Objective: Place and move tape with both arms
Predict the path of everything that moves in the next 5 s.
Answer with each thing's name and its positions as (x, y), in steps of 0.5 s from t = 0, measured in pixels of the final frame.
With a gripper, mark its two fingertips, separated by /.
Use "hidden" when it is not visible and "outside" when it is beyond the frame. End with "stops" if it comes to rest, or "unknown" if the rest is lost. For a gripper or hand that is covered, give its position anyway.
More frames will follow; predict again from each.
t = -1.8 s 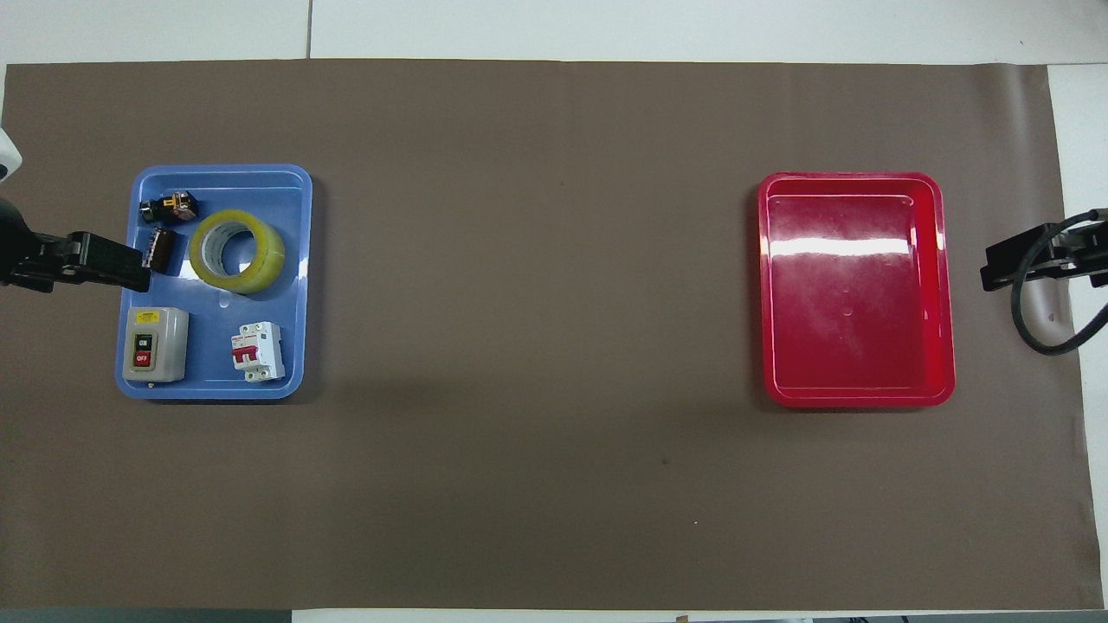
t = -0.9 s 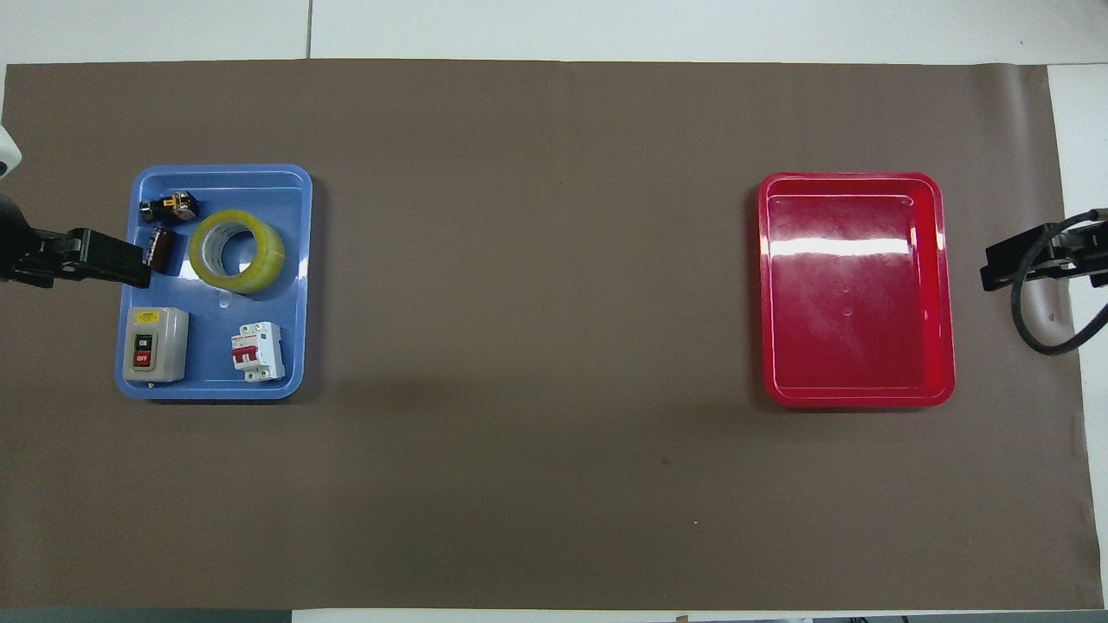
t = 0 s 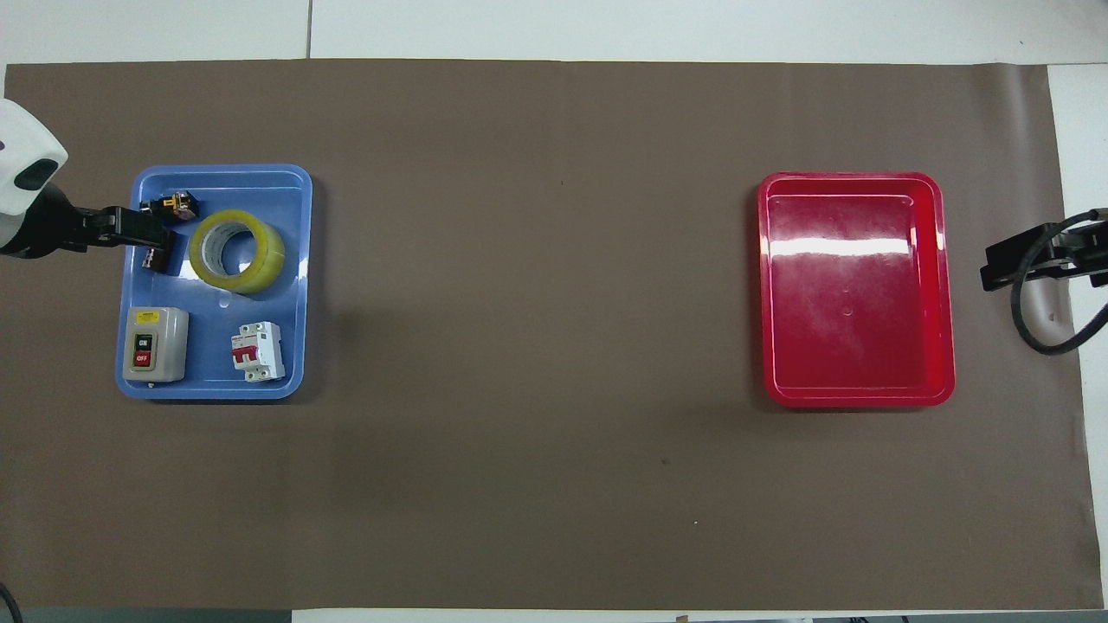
yellow tape roll: (237, 251) (237, 251) (237, 251) (233, 236) (387, 232) (528, 267) (556, 282) stops
robot's left gripper: (154, 235)/(77, 239) (196, 236)/(140, 244) (212, 250)/(172, 256) (199, 248)/(185, 250) (328, 218)/(311, 223) (512, 276)/(498, 281) (536, 280)/(516, 288) (466, 211)/(403, 242) (186, 234)/(96, 254) (125, 279)/(29, 291) (156, 286)/(61, 293)
robot's right gripper: (1096, 274)/(992, 278) (1096, 274)/(992, 278) (1096, 274)/(992, 278) (1096, 274)/(992, 278) (1096, 274)/(992, 278) (1094, 275)/(991, 279) (1089, 278)/(988, 282) (1060, 271)/(963, 279) (789, 243)/(710, 254) (627, 265)/(563, 272) (620, 269)/(564, 286)

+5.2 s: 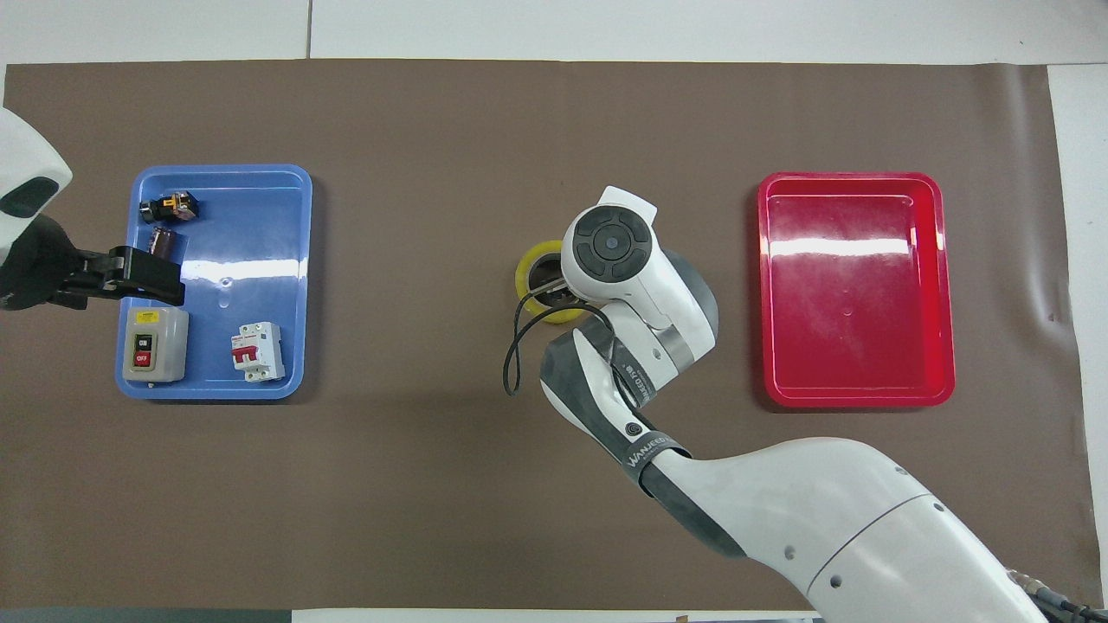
yellow tape roll: (556, 282) (588, 272) (778, 241) (865, 278) (857, 289) stops
robot's right gripper: (613, 270)/(574, 284) (623, 264)/(610, 268) (829, 223)/(814, 230) (899, 260)/(887, 267) (889, 268)/(877, 275) (885, 273)/(873, 280) (899, 271)/(879, 282) (980, 223)/(901, 237) (1103, 247)/(1002, 237) (1102, 285)/(1007, 270) (1094, 286)/(998, 273)

